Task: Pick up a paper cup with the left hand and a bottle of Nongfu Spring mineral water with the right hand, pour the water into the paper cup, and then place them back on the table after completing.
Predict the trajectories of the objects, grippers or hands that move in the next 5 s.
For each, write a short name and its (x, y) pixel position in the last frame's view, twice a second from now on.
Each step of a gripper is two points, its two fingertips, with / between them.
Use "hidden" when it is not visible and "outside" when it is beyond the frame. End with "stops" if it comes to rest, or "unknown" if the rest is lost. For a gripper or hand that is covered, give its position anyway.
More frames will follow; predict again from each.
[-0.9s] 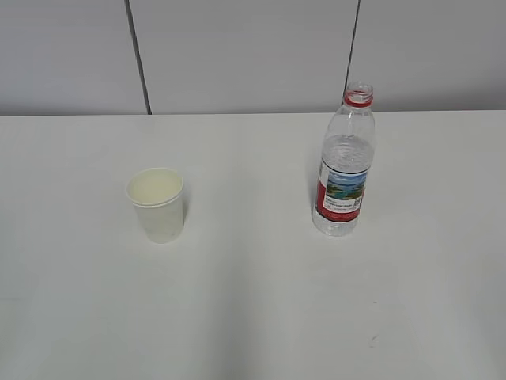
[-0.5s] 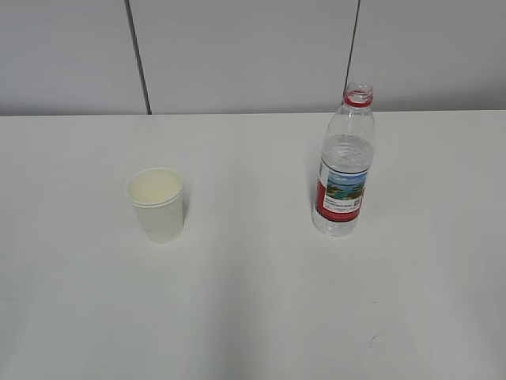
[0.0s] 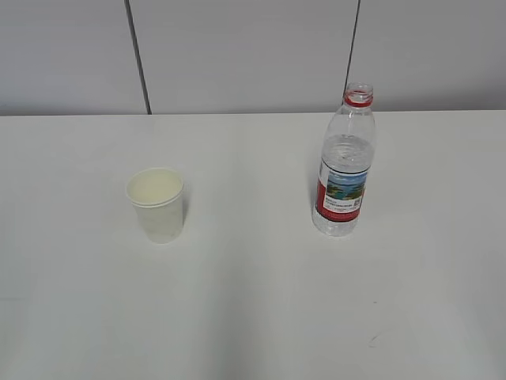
robot's left gripper: outside outside outside outside (39, 189)/(55, 192) (64, 225)/(80, 231) (81, 224)/(114, 240) (139, 216)/(171, 233) (152, 197)/(183, 210) (156, 204)/(181, 215) (158, 205)/(181, 215)
robot's right gripper: outside outside outside outside (501, 151)/outside (475, 136)/outside (460, 134)/outside (458, 128)/(504, 126) (456, 128)/(503, 125) (422, 148)/(465, 142) (392, 196)/(430, 190)

